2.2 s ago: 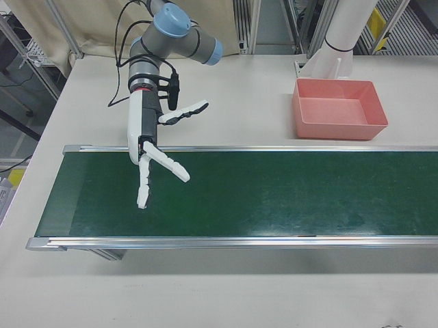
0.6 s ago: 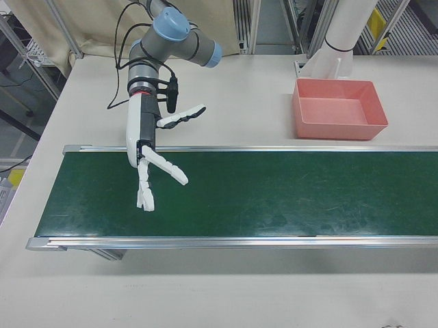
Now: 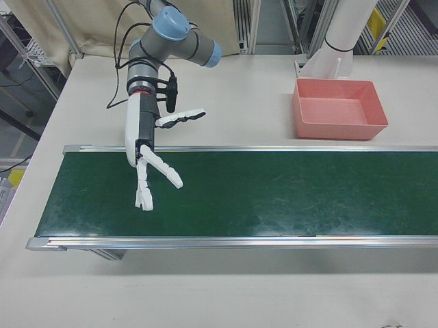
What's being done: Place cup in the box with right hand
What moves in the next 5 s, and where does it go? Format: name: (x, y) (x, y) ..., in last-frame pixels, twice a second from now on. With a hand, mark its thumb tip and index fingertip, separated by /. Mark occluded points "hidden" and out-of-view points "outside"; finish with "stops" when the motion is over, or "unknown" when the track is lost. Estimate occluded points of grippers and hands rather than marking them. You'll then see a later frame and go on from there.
five-fingered robot hand: (205, 112)/(181, 187) (204, 110)/(183, 185) (204, 108)/(185, 184) (200, 114)/(181, 188) (193, 124)/(173, 196) (187, 134)/(166, 204) (183, 138)/(162, 206) (181, 138)/(160, 205) (179, 135)/(159, 204) (178, 134)/(155, 206) (176, 134)/(151, 208)

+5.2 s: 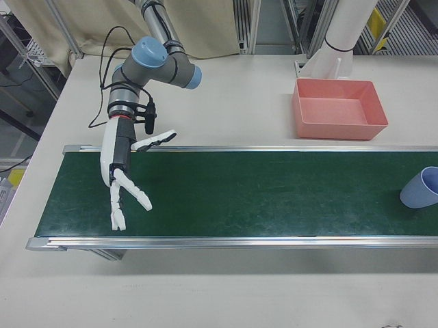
blue plastic cup: (428, 187) (404, 187) (380, 187) (356, 187) (332, 187) (308, 187) (283, 187) (258, 187) (232, 187) (209, 187) (194, 186)
five-fingered robot hand: (175, 133)/(150, 209) (177, 133)/(154, 207) (177, 134)/(153, 208) (177, 135)/(151, 209) (177, 136)/(149, 211) (181, 141)/(155, 211) (185, 147)/(161, 212) (192, 148)/(169, 215) (200, 148)/(177, 218) (202, 152)/(183, 217) (193, 163)/(184, 212)

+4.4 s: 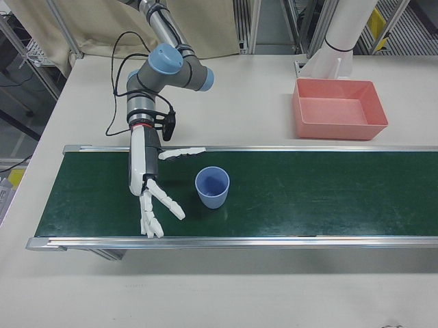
blue plastic cup: (212, 187) (197, 186) (183, 185) (178, 177) (206, 146) (237, 117) (278, 100) (320, 82) (353, 72) (346, 95) (340, 112)
five-fingered robot hand: (205, 150)/(183, 218) (195, 160)/(184, 213) (185, 171)/(184, 208) (185, 171)/(192, 196) (216, 136)/(229, 159) (249, 103)/(266, 125) (290, 86)/(306, 104) (330, 69)/(346, 83) (365, 54)/(382, 67) (365, 44)/(387, 72) (361, 38)/(387, 72)

